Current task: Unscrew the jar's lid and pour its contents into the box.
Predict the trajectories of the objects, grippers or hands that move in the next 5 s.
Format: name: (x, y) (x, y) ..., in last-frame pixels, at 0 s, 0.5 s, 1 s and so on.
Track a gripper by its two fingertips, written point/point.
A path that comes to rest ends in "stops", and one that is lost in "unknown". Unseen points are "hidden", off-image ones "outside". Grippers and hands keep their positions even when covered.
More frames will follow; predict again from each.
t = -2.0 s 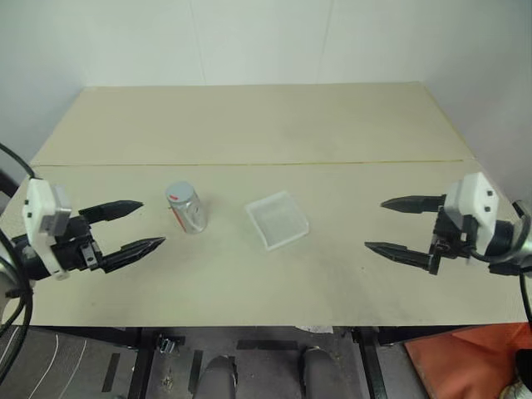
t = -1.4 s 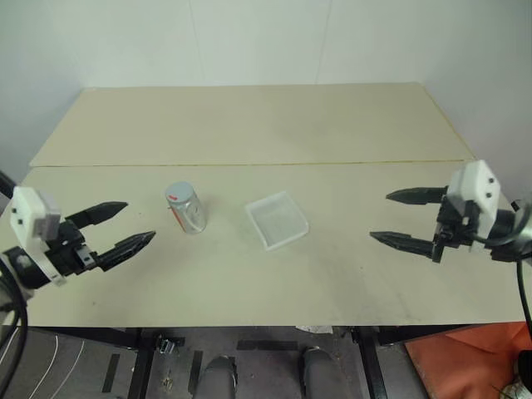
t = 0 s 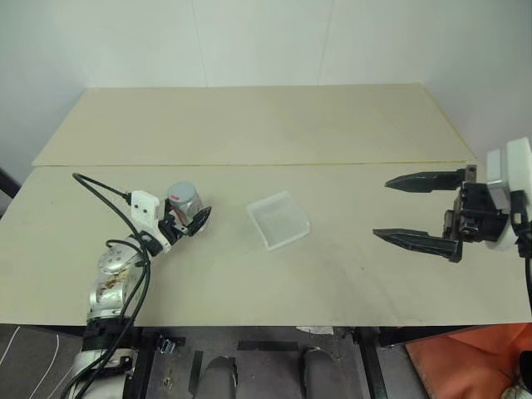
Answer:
silver jar with red stripe: (190, 210) (192, 212) (210, 202) (239, 189) (258, 191) (256, 193) (246, 194) (237, 195) (240, 189) stops
gray lid with red mark: (182, 193) (184, 194) (204, 182) (233, 165) (256, 167) (254, 169) (243, 170) (232, 170) (236, 165) stops
left gripper: (181, 194)/(212, 206) (186, 191)/(211, 198) (218, 181)/(234, 196) (262, 171)/(267, 192) (284, 176)/(287, 198) (283, 178)/(285, 200) (274, 179)/(275, 201) (265, 180)/(265, 202) (269, 174)/(269, 195) stops
right gripper: (384, 185)/(372, 231) (383, 186)/(372, 233) (348, 168)/(335, 215) (296, 151)/(279, 194) (268, 146)/(248, 184) (264, 147)/(246, 183) (266, 150)/(255, 187) (268, 153)/(263, 190) (258, 141)/(235, 174) (236, 146)/(217, 178) (239, 142)/(214, 172)

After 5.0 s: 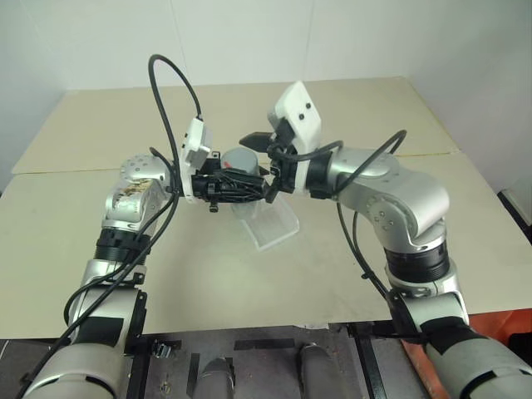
silver jar with red stripe: (243, 187) (230, 188) (235, 191) (246, 189) (243, 188) (236, 187) (239, 190) (243, 188) (240, 188) stops
gray lid with red mark: (239, 162) (225, 164) (229, 166) (242, 164) (239, 163) (231, 162) (234, 166) (239, 162) (237, 163) stops
left gripper: (270, 172)/(269, 195) (257, 173)/(257, 195) (262, 176)/(261, 198) (274, 174)/(273, 196) (270, 173)/(270, 196) (263, 172)/(263, 194) (266, 176)/(266, 197) (271, 173)/(270, 195) (268, 174)/(268, 196) stops
right gripper: (239, 142)/(214, 172) (265, 141)/(241, 172) (281, 128)/(257, 158) (241, 139)/(218, 174) (246, 135)/(223, 168) (298, 118)/(272, 145) (288, 129)/(264, 161) (242, 139)/(219, 175) (258, 134)/(234, 169) (273, 130)/(249, 162) (280, 129)/(255, 160)

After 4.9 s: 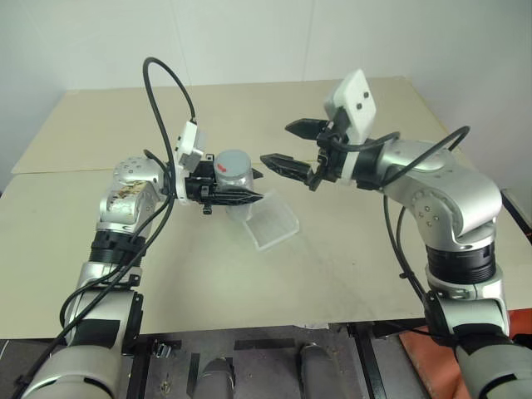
silver jar with red stripe: (236, 190) (239, 189) (240, 189) (237, 191) (232, 190) (219, 176) (233, 158) (272, 143) (252, 145) (233, 146) (215, 166)
gray lid with red mark: (232, 165) (235, 164) (236, 164) (236, 156) (270, 140) (343, 209) (345, 223) (353, 225) stops
left gripper: (263, 175)/(264, 196) (267, 175)/(267, 196) (268, 175)/(268, 197) (264, 178)/(264, 199) (258, 176)/(259, 197) (241, 161)/(246, 180) (251, 150)/(260, 163) (297, 148)/(293, 155) (272, 139)/(272, 151) (246, 129)/(250, 148) (207, 161)/(222, 179)
right gripper: (284, 127)/(260, 158) (261, 135)/(236, 167) (243, 143)/(220, 174) (239, 142)/(221, 168) (272, 131)/(256, 152) (349, 201)/(330, 213) (348, 198)/(325, 217) (318, 189)/(300, 214) (324, 184)/(305, 210) (330, 178)/(310, 206) (339, 184)/(319, 212)

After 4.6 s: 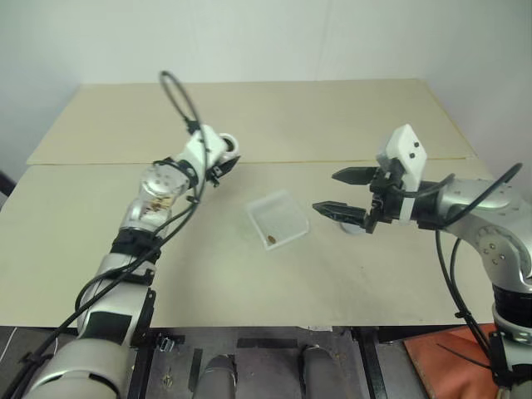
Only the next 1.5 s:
silver jar with red stripe: (218, 155) (214, 169) (210, 183) (209, 193)
left gripper: (226, 142)/(240, 155) (203, 166)/(218, 185) (179, 190)/(196, 215) (146, 193)/(160, 229)
right gripper: (332, 176)/(312, 205) (340, 185)/(321, 214) (349, 195)/(330, 223) (359, 203)/(340, 232)

